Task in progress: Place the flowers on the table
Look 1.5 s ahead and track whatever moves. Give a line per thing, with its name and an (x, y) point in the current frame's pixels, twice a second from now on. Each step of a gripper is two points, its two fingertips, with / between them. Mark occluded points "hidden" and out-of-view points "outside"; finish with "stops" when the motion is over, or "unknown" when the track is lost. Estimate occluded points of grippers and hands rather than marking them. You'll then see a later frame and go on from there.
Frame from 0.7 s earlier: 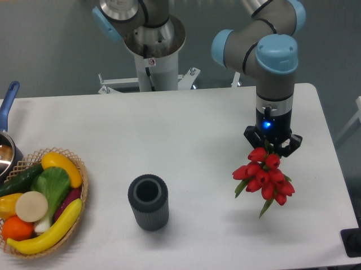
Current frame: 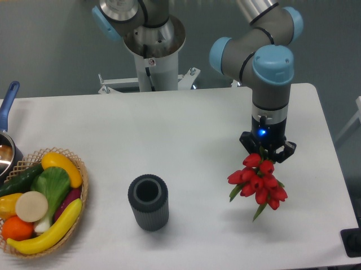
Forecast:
red tulip bouquet: (259, 176) (247, 187) (250, 198) (250, 198)
gripper: (266, 166)/(266, 166) (257, 177)/(252, 175) (266, 183)/(237, 172) (273, 175)/(241, 165)

